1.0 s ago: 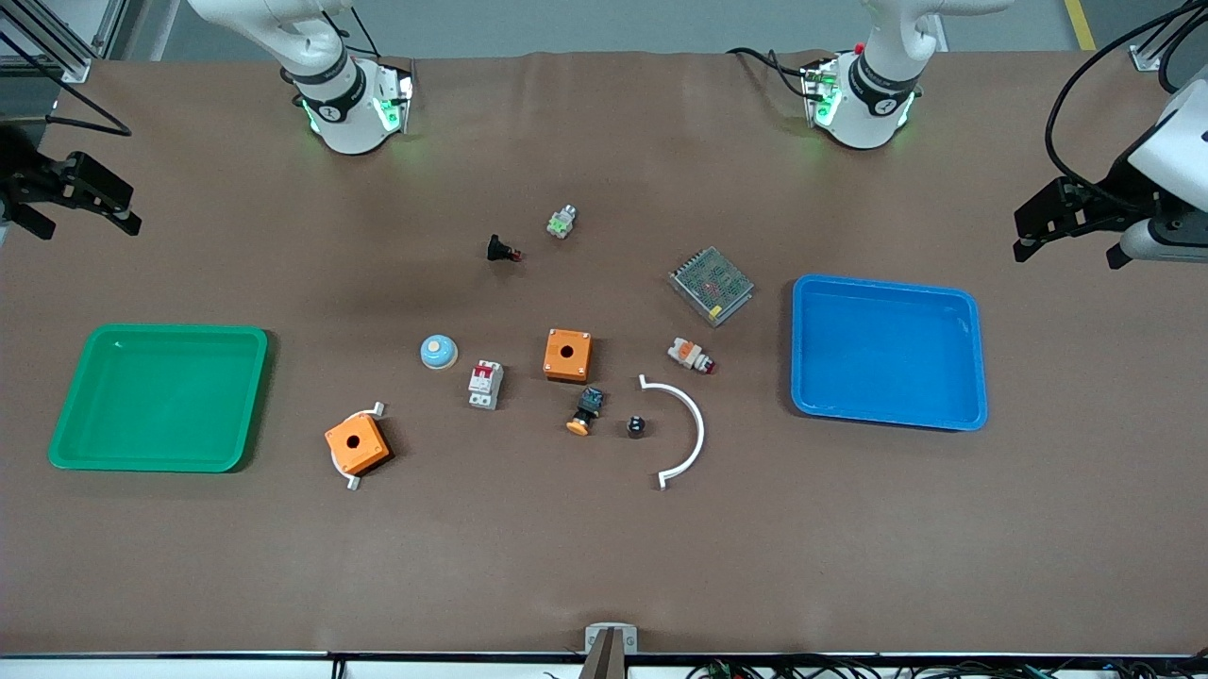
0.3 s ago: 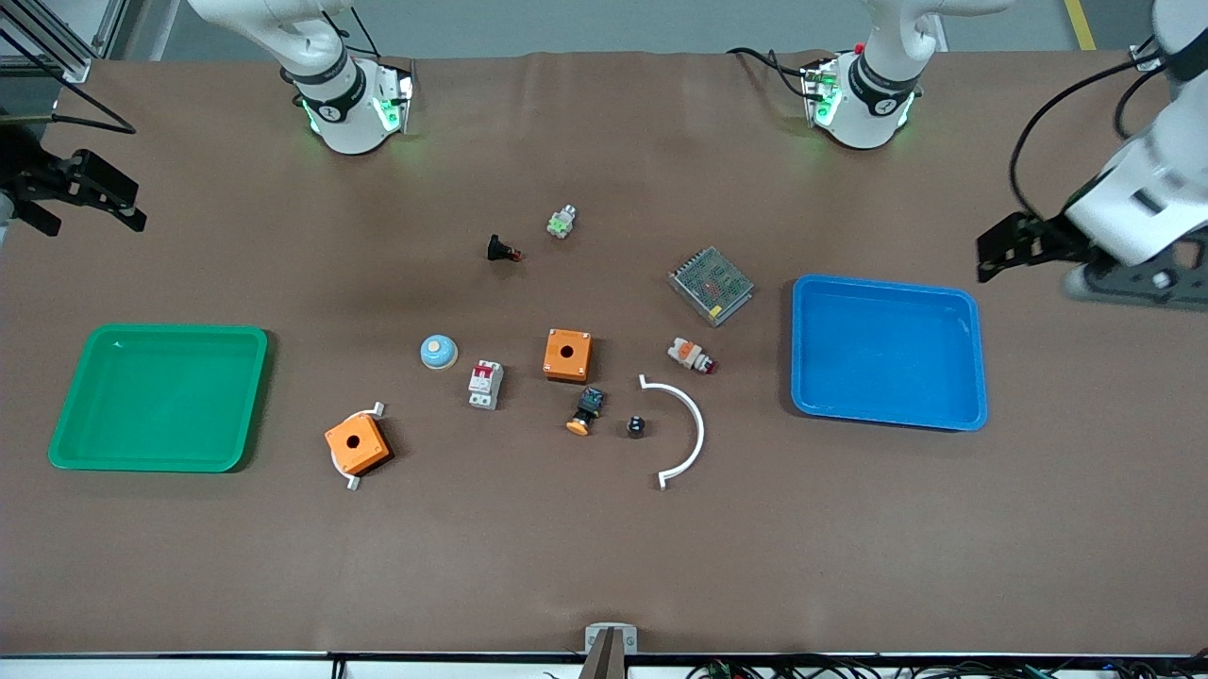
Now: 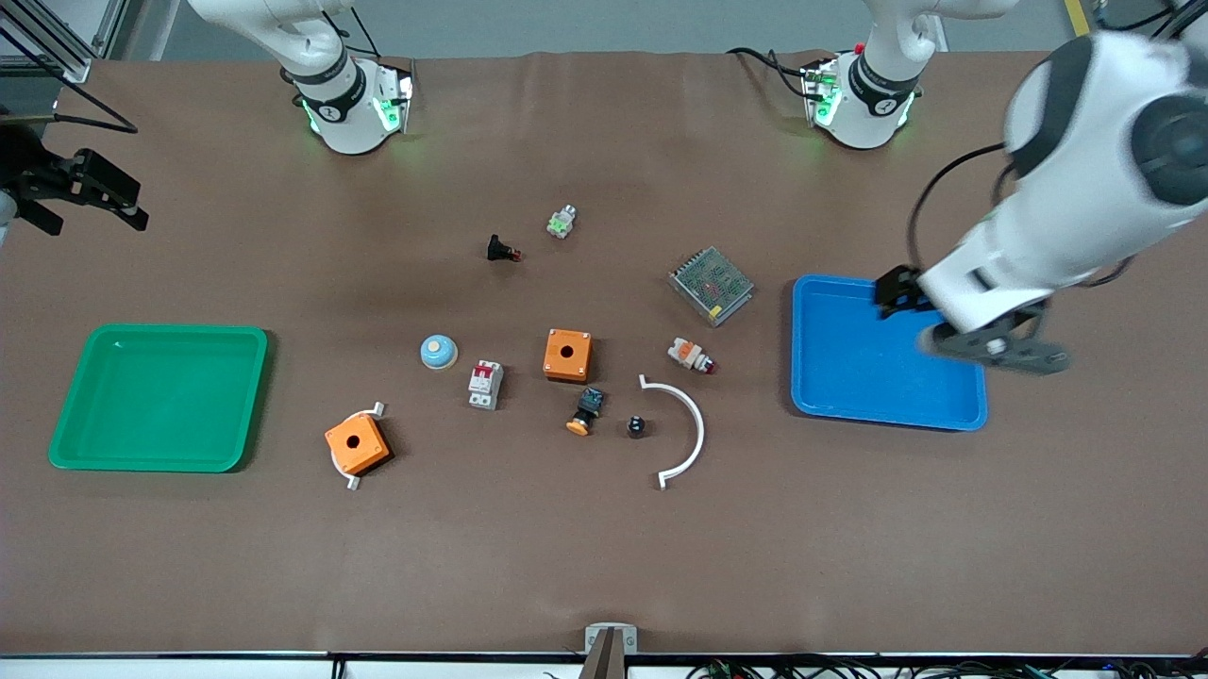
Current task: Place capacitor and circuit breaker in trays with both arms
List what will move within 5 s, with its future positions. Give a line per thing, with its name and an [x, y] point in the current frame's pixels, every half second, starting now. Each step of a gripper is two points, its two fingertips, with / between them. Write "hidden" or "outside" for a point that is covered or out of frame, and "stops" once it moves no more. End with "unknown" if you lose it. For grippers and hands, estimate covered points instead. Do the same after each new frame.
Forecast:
white and red circuit breaker: [485, 385] [485, 385] [485, 385] [485, 385] [485, 385] [485, 385] [485, 385] [483, 385] [453, 395] [311, 400] [208, 398]
robot's left gripper: [883, 314]/[956, 327] [716, 389]/[779, 399] [615, 410]/[669, 417] [612, 428]/[663, 433] [612, 432]/[659, 437] [618, 432]/[641, 434] [618, 433]/[636, 434] [681, 446]/[701, 444] [797, 440]/[817, 439] [879, 406]/[899, 407] [871, 387]/[890, 389]
robot's right gripper: [65, 230]/[144, 225] [80, 228]/[157, 223] [201, 293]/[271, 284] [344, 355]/[403, 353] [429, 371]/[482, 375] [445, 382]/[495, 388] [459, 385]/[501, 390] [479, 385]/[499, 387] [452, 393]/[474, 394] [297, 401]/[322, 398] [188, 403]/[212, 395]

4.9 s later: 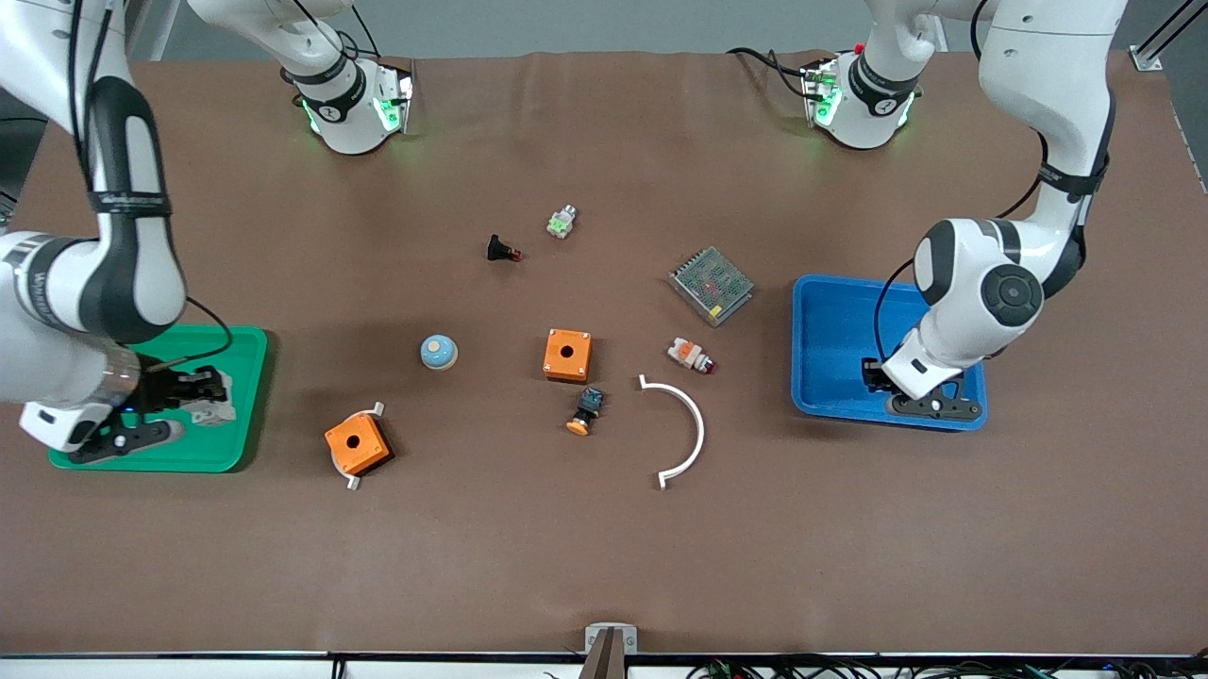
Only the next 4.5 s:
white and red circuit breaker: [211, 398] [185, 394] [172, 391] [186, 389] stops
robot's left gripper: [872, 389]/[891, 390] [865, 380]/[889, 382] [867, 398]/[920, 404] [901, 409]/[963, 415] [975, 378]/[1047, 383] [1030, 303]/[1111, 307] [1048, 277]/[1128, 281] [1051, 281]/[1135, 287] [1047, 276]/[1137, 282] [1050, 267]/[1139, 272]
robot's right gripper: [199, 402]/[223, 395] [162, 399]/[185, 391] [156, 394]/[178, 385] [177, 391]/[198, 382] [184, 394]/[204, 385] [167, 404]/[213, 383] [143, 415]/[198, 391] [163, 408]/[226, 393] [193, 377]/[260, 370] [108, 295]/[182, 289]

